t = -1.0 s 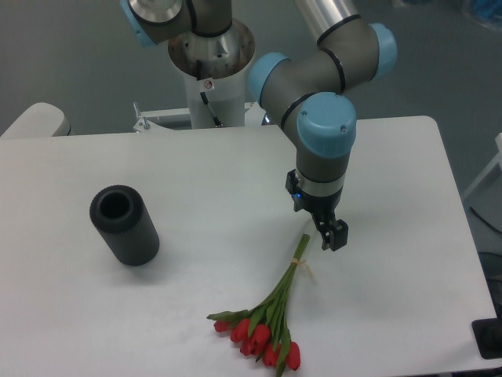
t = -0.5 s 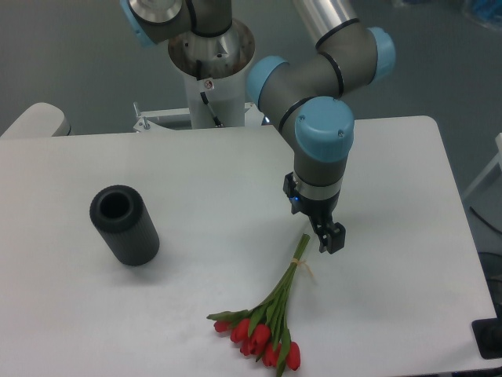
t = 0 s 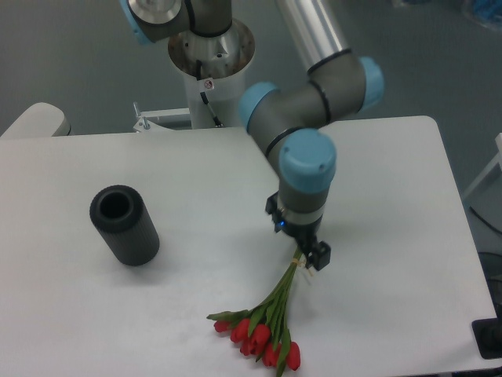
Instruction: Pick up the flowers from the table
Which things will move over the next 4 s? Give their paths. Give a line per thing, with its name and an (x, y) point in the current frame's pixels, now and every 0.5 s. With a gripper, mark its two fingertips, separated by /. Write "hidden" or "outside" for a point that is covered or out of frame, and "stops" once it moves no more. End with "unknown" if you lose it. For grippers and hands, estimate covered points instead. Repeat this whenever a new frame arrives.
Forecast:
red tulip bouquet: (272, 309) (272, 309) (272, 309) (270, 308) (271, 306) (279, 290) (305, 264) (325, 246) (330, 242)
gripper: (310, 262)/(281, 229) (289, 301)/(255, 275) (295, 309)/(258, 288) (287, 306)/(261, 291) (280, 299)/(274, 296) (286, 282)/(280, 279) (316, 255)/(310, 251) (337, 239)/(332, 234) (341, 233)/(337, 229)

